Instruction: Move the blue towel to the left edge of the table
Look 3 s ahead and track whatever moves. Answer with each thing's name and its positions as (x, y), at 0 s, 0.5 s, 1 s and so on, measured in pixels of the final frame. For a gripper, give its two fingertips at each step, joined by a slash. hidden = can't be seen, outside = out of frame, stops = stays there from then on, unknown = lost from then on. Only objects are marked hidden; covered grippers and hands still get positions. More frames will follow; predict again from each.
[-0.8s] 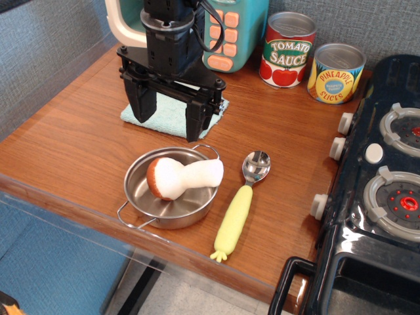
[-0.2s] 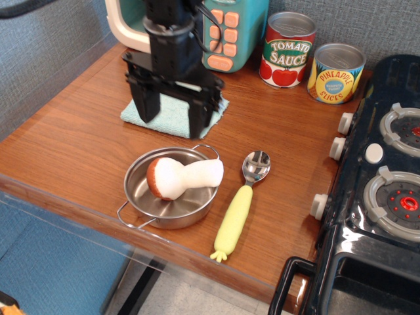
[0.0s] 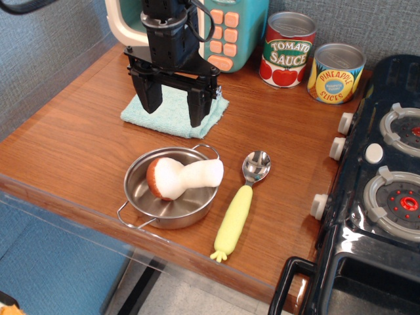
light blue folded towel: (175, 108) (175, 108) (175, 108) (165, 104) (134, 91) (119, 84) (119, 87)
black robot gripper: (151, 112)/(196, 127) (159, 97)/(196, 108) (161, 98)/(194, 109) (151, 97)/(183, 107) (120, 84)/(151, 94) (105, 79)/(135, 87) (107, 73)/(138, 82)

